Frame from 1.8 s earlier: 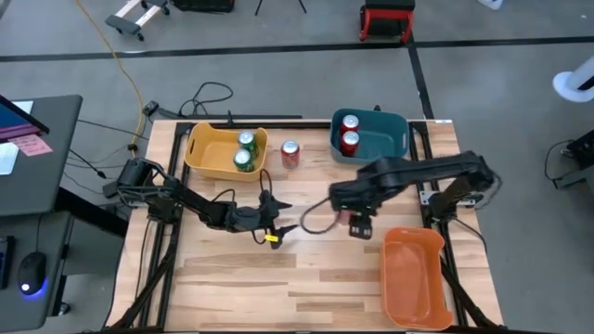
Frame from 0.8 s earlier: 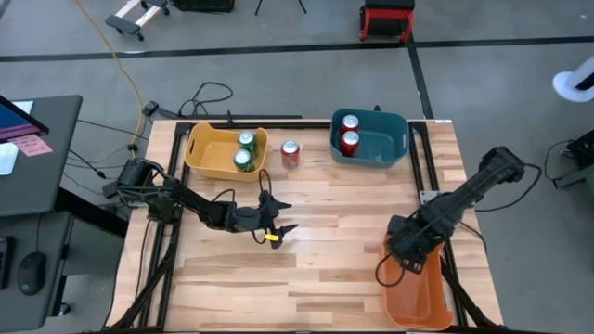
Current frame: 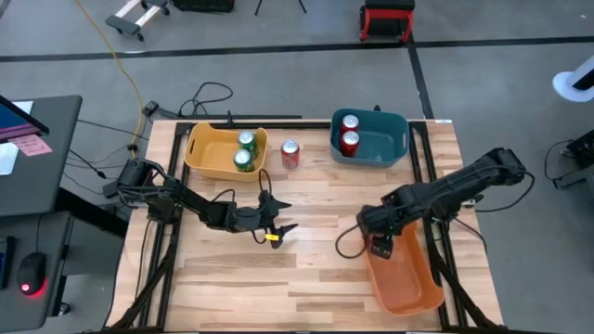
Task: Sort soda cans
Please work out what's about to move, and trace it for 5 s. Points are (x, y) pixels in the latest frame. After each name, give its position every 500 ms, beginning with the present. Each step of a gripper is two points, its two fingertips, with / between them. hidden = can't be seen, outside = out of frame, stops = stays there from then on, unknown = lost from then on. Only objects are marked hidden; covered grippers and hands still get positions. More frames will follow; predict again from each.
orange soda can: (291, 154) (291, 154) (291, 154) (291, 154) (291, 154) (290, 152) (290, 151) (291, 150) (313, 177) (334, 201) (349, 216)
orange plastic bin: (402, 266) (396, 254) stops
robot's left gripper: (292, 206)/(298, 224) (292, 203)/(299, 221) (292, 202)/(298, 221) (278, 160)/(288, 178) (280, 138)/(291, 156) (284, 137)/(296, 154) (289, 139)/(298, 154) (292, 141)/(299, 154) (311, 168)/(314, 183) (339, 185)/(338, 204) (349, 197)/(347, 219)
robot's right gripper: (379, 246)/(385, 230) (374, 239)/(381, 223) (371, 241)/(382, 221) (377, 228)/(390, 209) (375, 218)/(386, 199) (376, 220)/(386, 201) (375, 219)/(386, 199) (375, 219)/(386, 199) (373, 214)/(385, 195) (374, 209)/(385, 189) (385, 180)/(398, 163)

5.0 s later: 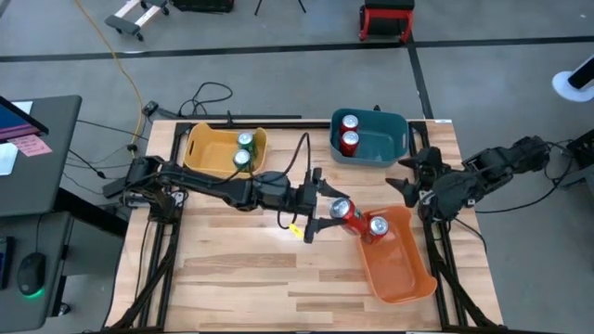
orange soda can: (349, 216) (367, 232) (387, 244) (385, 252) (383, 250) (382, 250) (390, 258) (394, 263) stops
robot's left gripper: (349, 197)/(347, 219) (371, 215)/(367, 237) (394, 231)/(388, 253) (397, 242)/(390, 262) (395, 241)/(388, 261) (392, 241)/(385, 260) (393, 241)/(387, 260) (387, 245)/(380, 264) (380, 229)/(375, 249) (378, 216)/(377, 232) (357, 240)/(356, 250)
robot's right gripper: (385, 180)/(398, 163) (384, 175)/(398, 159) (385, 177)/(398, 160) (385, 178)/(398, 160) (385, 179)/(398, 162) (384, 191)/(395, 172) (385, 192)/(395, 173) (388, 209)/(396, 188) (391, 231)/(399, 207) (388, 244)/(397, 219) (390, 262)/(397, 236)

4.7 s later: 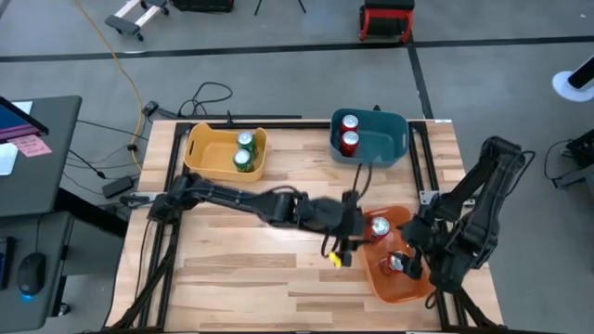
robot's left gripper: (377, 226)/(375, 240) (337, 231)/(337, 241) (314, 216)/(316, 225) (297, 205)/(300, 215) (293, 205)/(298, 219) stops
robot's right gripper: (389, 251)/(397, 226) (390, 260)/(398, 235) (395, 258)/(402, 233) (399, 268)/(406, 243) (397, 267)/(405, 243) (394, 271)/(402, 247) (396, 265)/(404, 241) (394, 277)/(401, 252) (397, 267)/(404, 245) (397, 246)/(404, 229) (393, 233)/(400, 216)

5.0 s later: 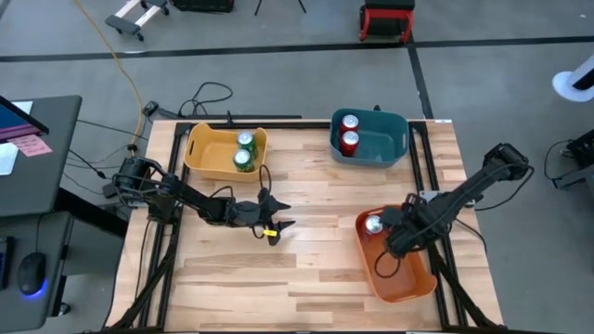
robot's right gripper: (393, 233)/(400, 216) (392, 233)/(401, 214) (393, 238)/(403, 219) (392, 238)/(403, 220) (388, 236)/(400, 218) (387, 236)/(399, 219) (388, 237)/(403, 219) (389, 236)/(404, 217) (397, 236)/(413, 216) (384, 271)/(391, 246) (369, 282)/(373, 257)

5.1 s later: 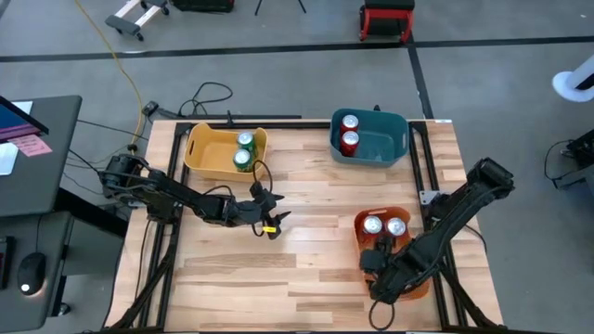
robot's left gripper: (285, 198)/(292, 212) (283, 192)/(289, 207) (280, 184)/(287, 199) (284, 183)/(289, 198) (282, 196)/(285, 214) (263, 192)/(264, 209) (252, 198)/(252, 206) (252, 201)/(252, 201) (245, 201)/(245, 201) (248, 204)/(248, 205) (242, 196)/(242, 196)
robot's right gripper: (366, 282)/(370, 257) (363, 264)/(368, 238) (349, 211)/(365, 187) (316, 217)/(326, 188) (300, 204)/(301, 175) (331, 182)/(333, 163) (369, 184)/(369, 175) (375, 187)/(375, 187) (372, 190)/(372, 190) (370, 192)/(370, 191) (373, 182)/(373, 182)

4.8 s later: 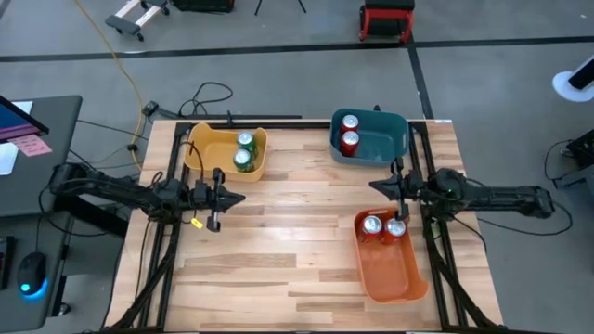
robot's left gripper: (246, 199)/(246, 199) (237, 197)/(237, 198) stops
robot's right gripper: (370, 185)/(370, 185) (374, 184)/(374, 184) (373, 184)/(373, 184) (369, 190)/(369, 190) (375, 195)/(375, 195) (372, 202)/(372, 200) stops

